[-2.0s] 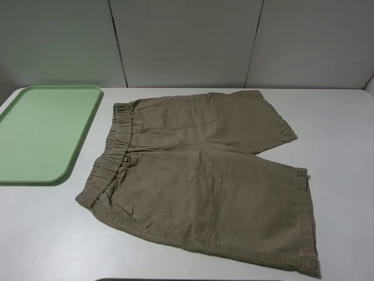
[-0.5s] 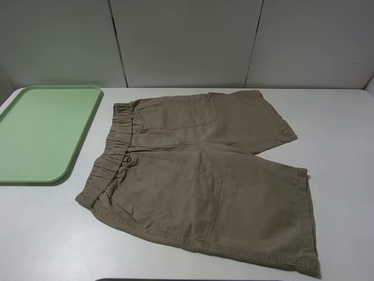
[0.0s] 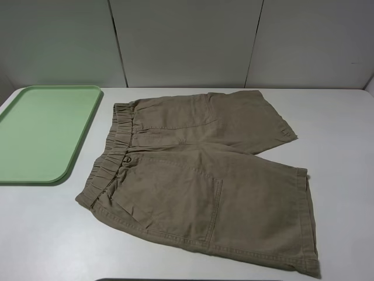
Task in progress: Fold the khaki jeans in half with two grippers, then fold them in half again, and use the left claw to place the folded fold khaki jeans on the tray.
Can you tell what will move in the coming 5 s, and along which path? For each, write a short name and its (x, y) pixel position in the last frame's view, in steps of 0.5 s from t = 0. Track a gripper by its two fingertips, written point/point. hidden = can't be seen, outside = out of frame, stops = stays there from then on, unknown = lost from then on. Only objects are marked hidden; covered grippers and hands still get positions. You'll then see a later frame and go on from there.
left gripper: outside outside outside outside outside (32, 197)/(27, 111) (40, 201)/(57, 109) (60, 221)/(85, 140) (72, 223)/(98, 149) (79, 222)/(105, 152) (82, 220)/(108, 152)
right gripper: outside outside outside outside (345, 180)/(367, 119) (336, 230)/(339, 162) (327, 259)/(330, 190) (315, 254)/(315, 190) (307, 260)/(304, 195) (299, 262)/(297, 198) (293, 262)/(291, 199)

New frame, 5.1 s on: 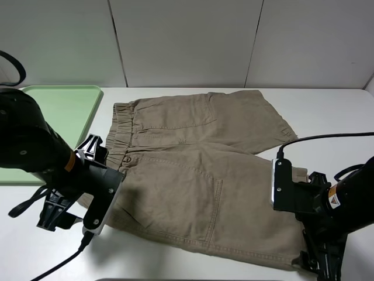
khaki shorts: (207, 177) (207, 177) (206, 176) (205, 173) (204, 173) (202, 171) (195, 160) (191, 146) (186, 132) (181, 117) (183, 115)
left gripper: (83, 220)/(108, 152) (88, 229)/(112, 163) (90, 229)/(112, 164) (91, 228)/(112, 166) (92, 222)/(108, 175) (100, 203)/(105, 193) (109, 182)/(112, 175) (103, 157)/(104, 150) (92, 130)/(93, 123) (81, 103)/(81, 97) (79, 102)/(80, 93)
right gripper: (292, 262)/(290, 199) (287, 263)/(285, 203) (287, 254)/(286, 215) (286, 238)/(286, 230) (286, 238)/(286, 230) (284, 230)/(284, 223) (272, 194)/(273, 187) (264, 162)/(266, 155) (257, 131)/(259, 125) (250, 100)/(253, 94) (250, 89)/(252, 80)

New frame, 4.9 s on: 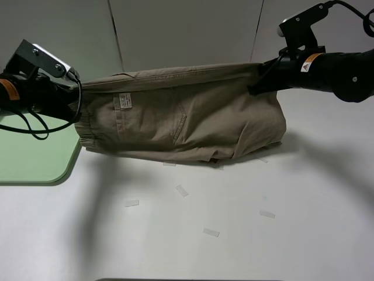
khaki shorts: (182, 114) (187, 124) stops
left gripper: (81, 101)/(81, 95) (69, 103)/(74, 85) (58, 77)/(64, 57) outside outside outside outside outside outside outside outside
right gripper: (248, 91)/(251, 85) (261, 74)/(257, 54) (269, 60)/(265, 36) (302, 21)/(296, 0) outside outside outside outside outside outside outside

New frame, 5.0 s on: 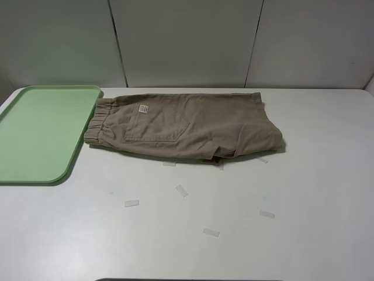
right gripper: outside outside outside (293, 59)/(294, 47) (260, 95)/(264, 87) (233, 96)/(252, 94) (227, 93)/(256, 94) (237, 117)/(263, 118) (244, 122)/(271, 121) (244, 123)/(265, 125) (242, 122)/(255, 128)

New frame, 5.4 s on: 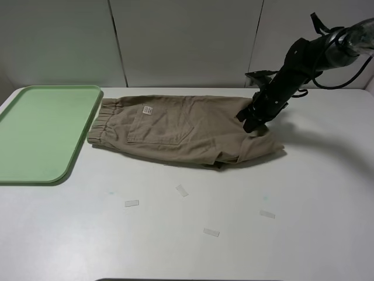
khaki shorts: (186, 129) (205, 129) (225, 129) (228, 129) (214, 129) (202, 130) (192, 128) (189, 127) (186, 125) (183, 124) (183, 124)
right gripper: (241, 121)/(247, 131) (249, 113)/(255, 120) (256, 104)/(264, 109) (248, 98)/(254, 102) (219, 96)/(224, 99) (197, 97)/(201, 100) (182, 94)/(189, 96) (166, 100)/(189, 99) (156, 105)/(191, 100) (168, 106)/(201, 98) (229, 95)/(249, 88)

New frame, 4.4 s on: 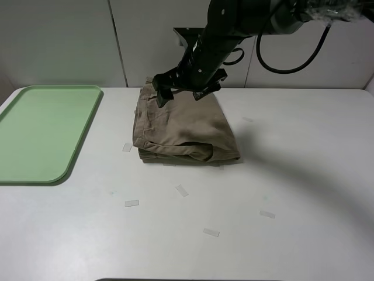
right gripper: (160, 107)/(196, 100) (222, 96)/(243, 89) (312, 83)/(323, 79) outside outside outside outside outside outside outside outside

